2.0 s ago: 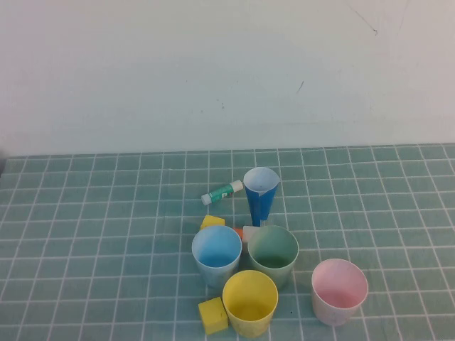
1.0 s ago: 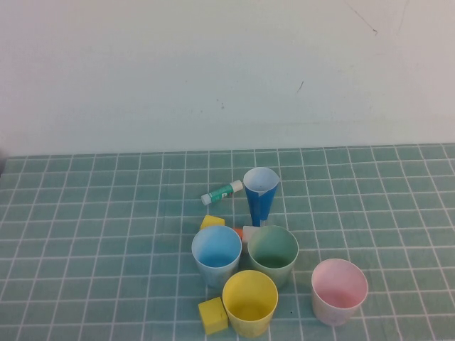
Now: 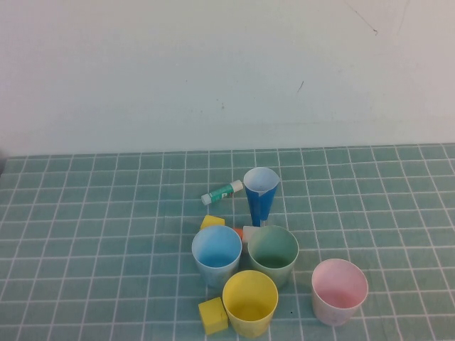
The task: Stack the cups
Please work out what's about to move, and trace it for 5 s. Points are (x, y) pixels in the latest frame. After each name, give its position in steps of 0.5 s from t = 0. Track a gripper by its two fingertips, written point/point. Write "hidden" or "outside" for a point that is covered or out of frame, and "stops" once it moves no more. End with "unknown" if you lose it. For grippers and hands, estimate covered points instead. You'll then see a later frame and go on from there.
light blue cup: (217, 256) (217, 256) (217, 256) (217, 256) (217, 256) (217, 256) (214, 257) (210, 258) (204, 222) (244, 247) (259, 278)
robot's left gripper: outside outside outside outside (45, 228)/(46, 228) (148, 227)/(148, 227) (175, 221)/(193, 229) (189, 248)/(209, 254) (190, 211)/(190, 211) (223, 227)/(224, 227) (242, 256)/(243, 256)

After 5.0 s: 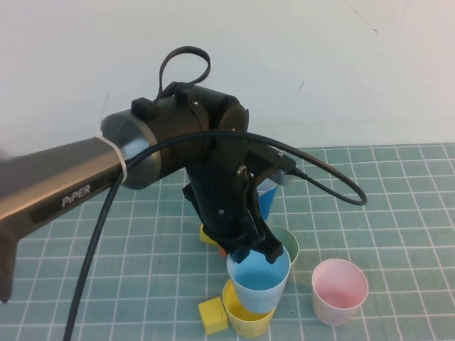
light blue cup: (259, 278) (255, 286) (252, 295) stops
green cup: (273, 257) (273, 257) (273, 257) (273, 257) (273, 257) (273, 257) (273, 257) (274, 257) (277, 255) (304, 215) (358, 256)
robot's left gripper: (242, 256)/(243, 256) (238, 257)/(239, 258) (219, 254)/(237, 270) (208, 223)/(209, 224) (138, 302)/(138, 302) (111, 327)/(111, 327) (109, 320)/(109, 320) (106, 332)/(106, 332) stops
robot's right gripper: outside outside outside outside outside (380, 214)/(380, 214) (320, 220)/(323, 215) (289, 242)/(304, 223) (286, 254)/(293, 247) (310, 201)/(311, 201) (364, 233)/(365, 232)

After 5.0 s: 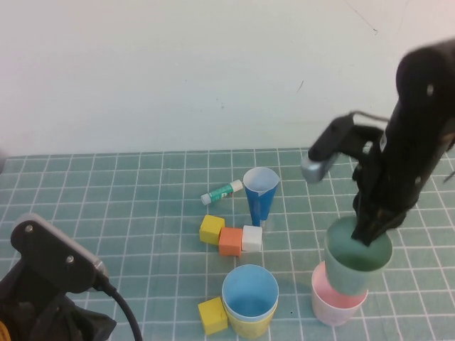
green cup: (358, 256) (349, 273) (343, 281) (351, 253) (316, 236) (281, 250) (265, 279) (255, 288) (252, 286) stops
pink cup: (339, 292) (339, 292) (341, 286) (348, 259) (311, 242) (276, 256) (262, 284) (254, 293) stops
robot's left gripper: (106, 328)/(106, 328) (106, 328)/(106, 328) (106, 328)/(106, 328) (106, 328)/(106, 328) (109, 324)/(109, 324) (109, 324)/(109, 324) (106, 326)/(106, 326) (111, 302)/(111, 302) (84, 309)/(84, 309) (85, 314)/(85, 314) (85, 314)/(85, 314)
robot's right gripper: (364, 233)/(365, 232) (353, 249)/(353, 248) (348, 271)/(363, 255) (349, 283)/(352, 280) (336, 219)/(339, 215) (268, 247)/(270, 243) (263, 264)/(270, 250) (276, 200)/(278, 196) (391, 229)/(391, 229) (454, 236)/(454, 235) outside

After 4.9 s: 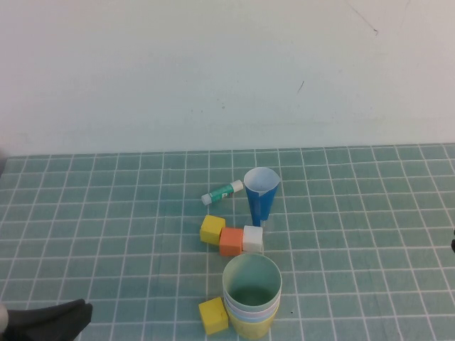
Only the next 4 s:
robot's left gripper: (85, 314)/(85, 314) (85, 314)/(85, 314) (85, 314)/(85, 314) (85, 314)/(85, 314) (85, 314)/(85, 314) (85, 314)/(85, 314) (49, 307)/(49, 307) outside outside
robot's right gripper: (454, 238)/(454, 238) outside outside outside stops

